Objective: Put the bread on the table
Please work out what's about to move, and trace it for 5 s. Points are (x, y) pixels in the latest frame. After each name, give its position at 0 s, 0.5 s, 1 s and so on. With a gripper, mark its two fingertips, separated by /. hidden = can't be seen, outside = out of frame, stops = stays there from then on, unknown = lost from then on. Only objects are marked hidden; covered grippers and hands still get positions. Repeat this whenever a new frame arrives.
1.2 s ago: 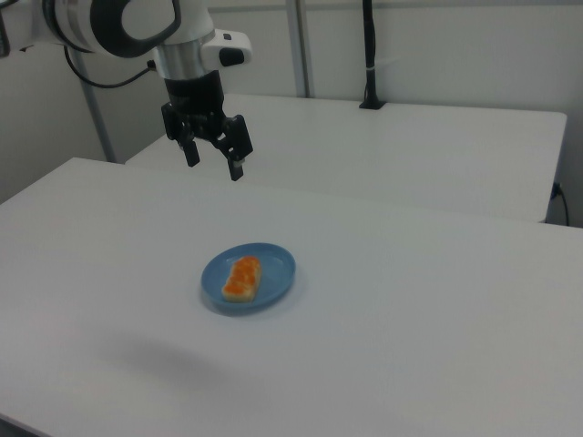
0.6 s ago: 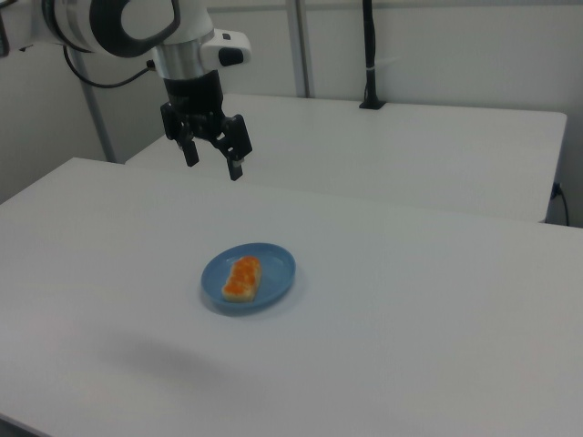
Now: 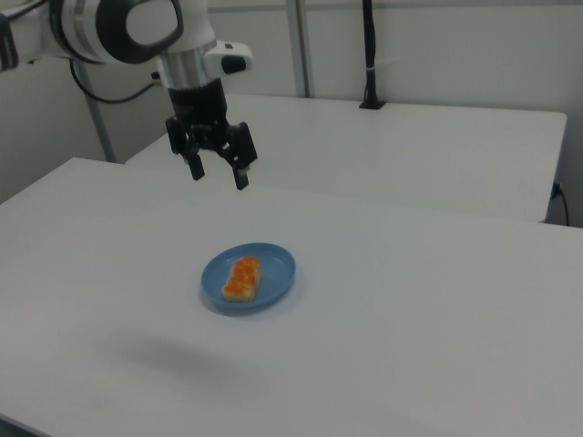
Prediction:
orange-topped bread: (242, 279) (242, 279) (241, 279) (240, 279) (229, 263) (210, 258) (190, 259) (170, 260) (163, 260) stops
gripper: (241, 185)/(201, 177) (261, 235)/(222, 228) (262, 260)/(225, 254) (258, 280)/(221, 274) (248, 277)/(229, 274) (198, 244)/(181, 241) (174, 265)/(158, 260) (183, 257)/(155, 247) (191, 210)/(163, 200) (200, 165)/(167, 152) (224, 170)/(181, 161)

